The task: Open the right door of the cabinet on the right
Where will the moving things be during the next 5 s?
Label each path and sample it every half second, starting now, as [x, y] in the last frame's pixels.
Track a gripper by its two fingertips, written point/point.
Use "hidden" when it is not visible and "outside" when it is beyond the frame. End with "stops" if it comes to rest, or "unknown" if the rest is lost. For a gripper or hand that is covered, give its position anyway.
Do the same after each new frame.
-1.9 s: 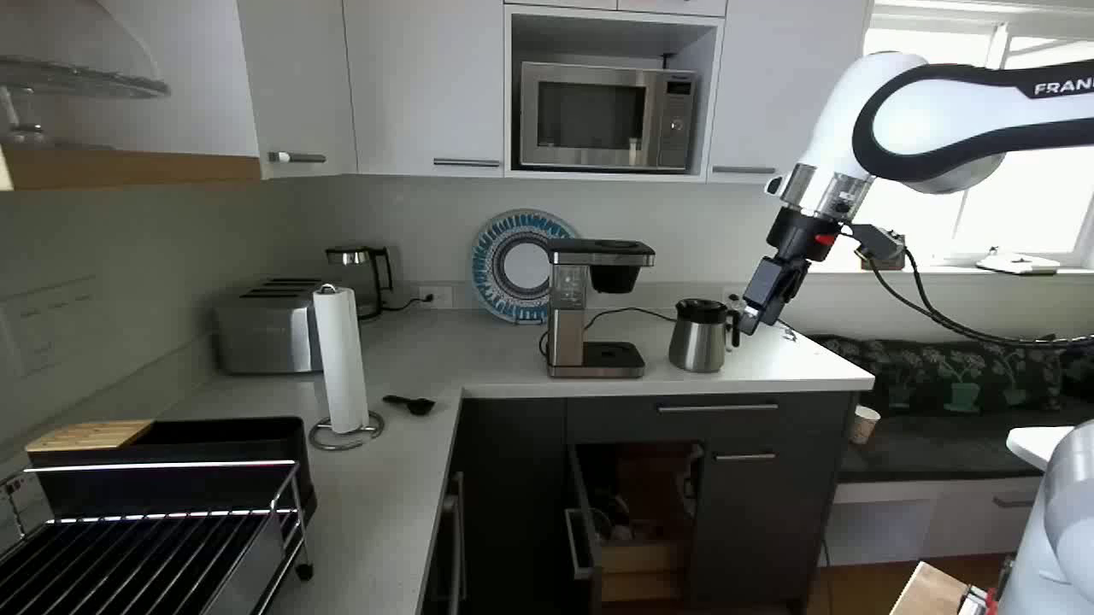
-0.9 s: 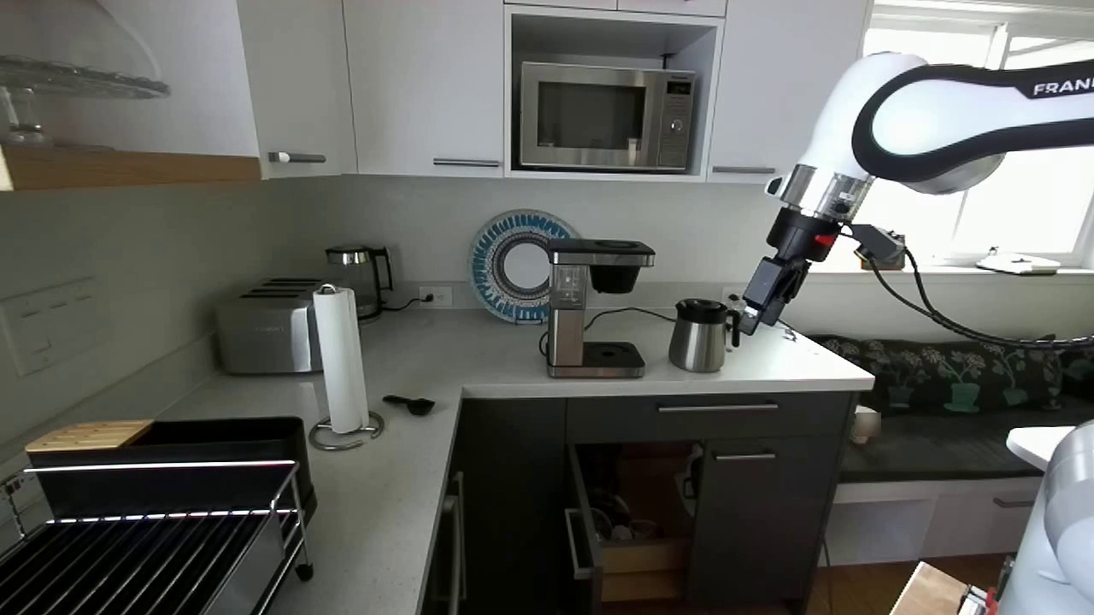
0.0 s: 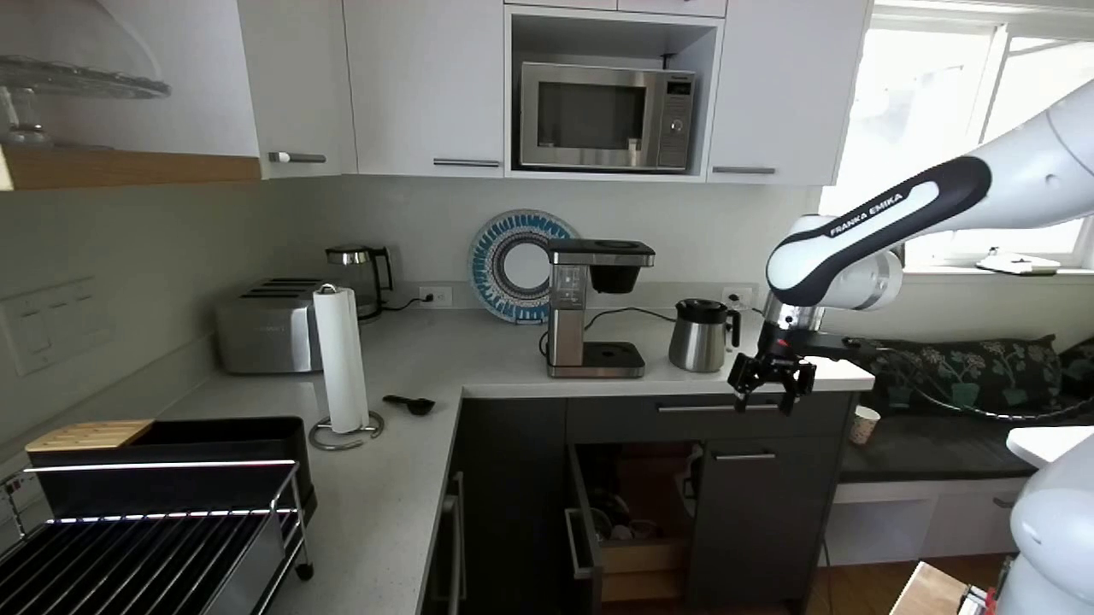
gripper: [783, 413]/[742, 412] [818, 459]/[771, 452] [819, 462]/[772, 454] [796, 465]/[751, 451] [769, 486]/[732, 467] [764, 494]/[739, 469] [763, 493]/[741, 467] [759, 482]/[741, 454] [747, 475]/[731, 446] [744, 483]/[729, 454] [747, 487]/[730, 458]

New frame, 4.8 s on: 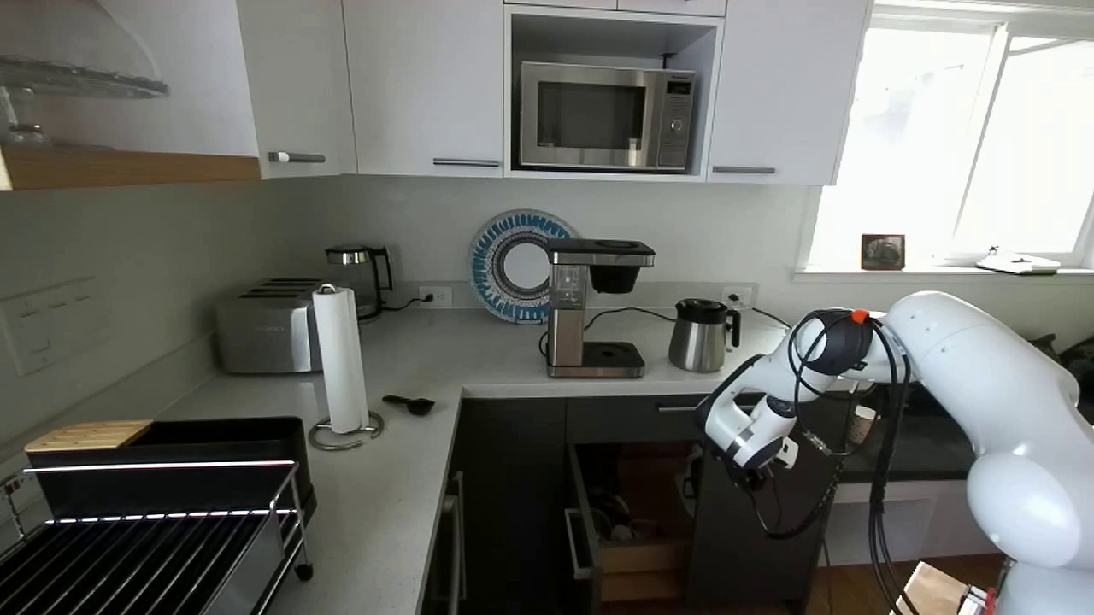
dark gray cabinet door: [761, 521] [762, 525] [763, 529] [766, 534] [771, 540] [779, 546] [783, 548] [783, 548] [779, 544] [771, 535] [764, 526]
gripper: [745, 485]/[730, 456] [753, 489]/[732, 463] [769, 489]/[741, 467] [776, 492]/[745, 470] [790, 501]/[757, 480] [806, 511]/[771, 489] [815, 517]/[780, 494] [812, 514]/[776, 492] [822, 517]/[786, 496] [836, 511]/[799, 489] [858, 492]/[823, 468]

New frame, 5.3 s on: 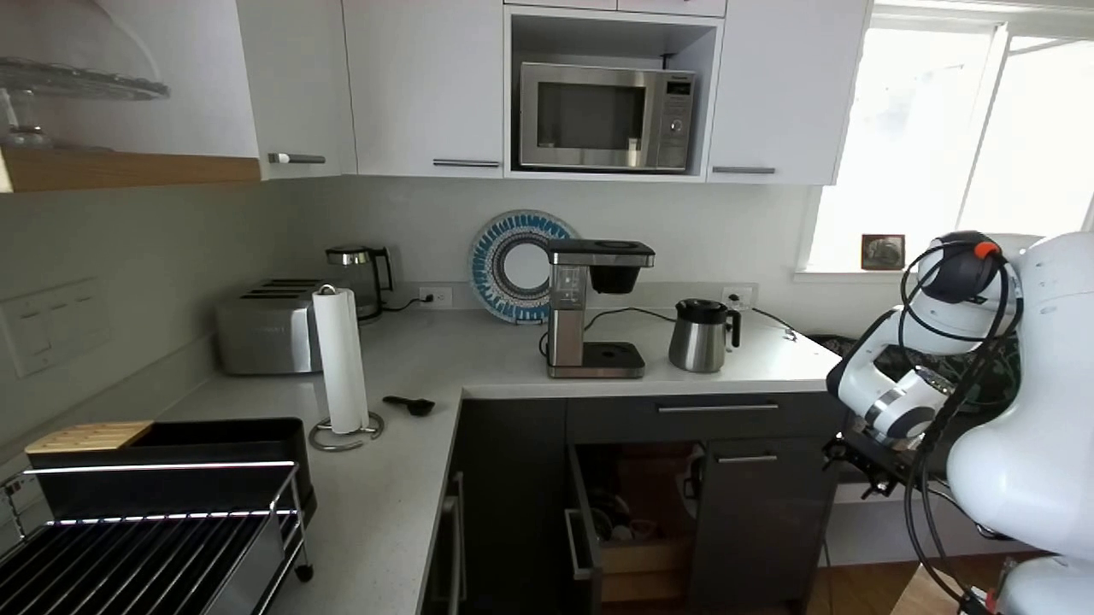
dark gray cabinet door: [761, 523] [761, 521] [761, 521] [761, 521] [761, 521] [761, 521] [761, 521] [763, 529] [770, 539] [782, 546] [801, 552]
gripper: [863, 495]/[827, 470] [844, 493]/[809, 466] [793, 480]/[768, 451] [791, 478]/[768, 449] [749, 474]/[733, 444] [737, 482]/[723, 451] [736, 486]/[725, 455] [753, 495]/[738, 465] [772, 505]/[750, 476] [796, 524]/[770, 492] [835, 549]/[807, 514]

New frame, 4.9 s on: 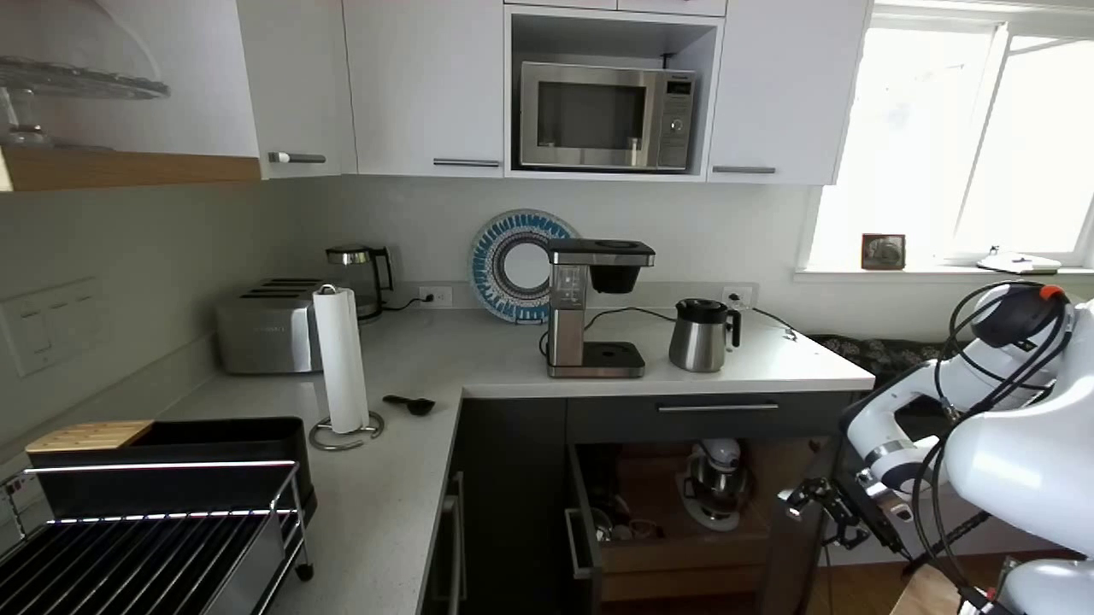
dark gray cabinet door: [797, 552] [813, 553] [814, 553] [814, 553] [814, 553] [814, 553] [814, 553] [815, 553] [816, 553] [829, 554] [853, 554]
gripper: [824, 543]/[797, 509] [867, 547]/[834, 517] [885, 511]/[851, 487] [867, 469]/[834, 443] [803, 449]/[781, 429] [775, 451]/[771, 448] [785, 479]/[785, 479] [794, 500]/[794, 500] [808, 509]/[807, 509] [831, 512]/[831, 512] [872, 520]/[871, 520]

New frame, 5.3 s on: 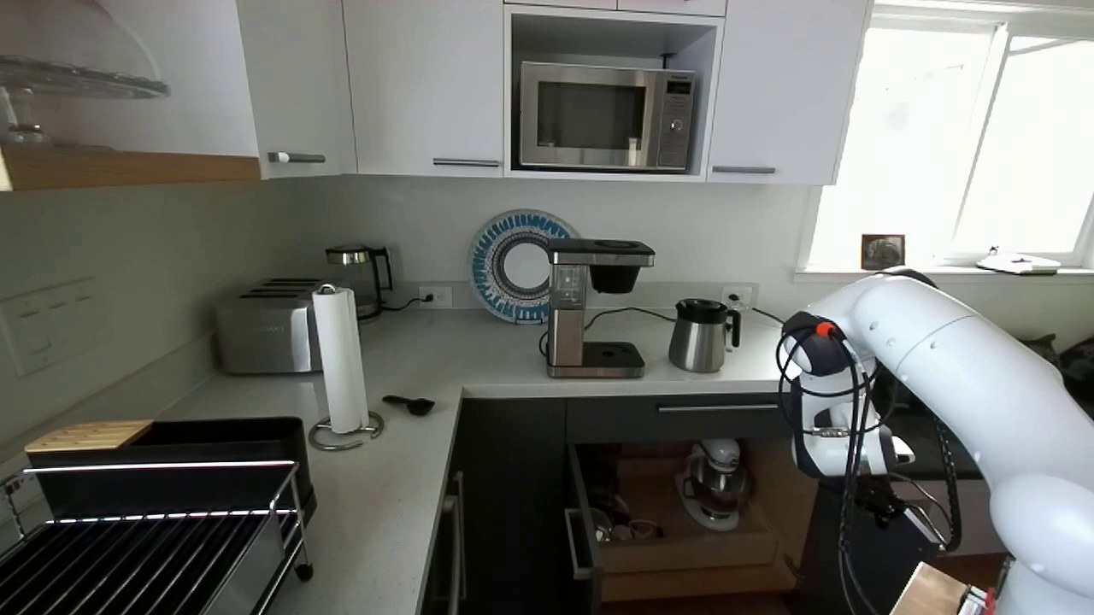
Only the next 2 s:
gripper: [883, 525]/[882, 524] [888, 524]/[888, 524] [870, 519]/[870, 519] [818, 488]/[817, 488] [821, 467]/[799, 463]

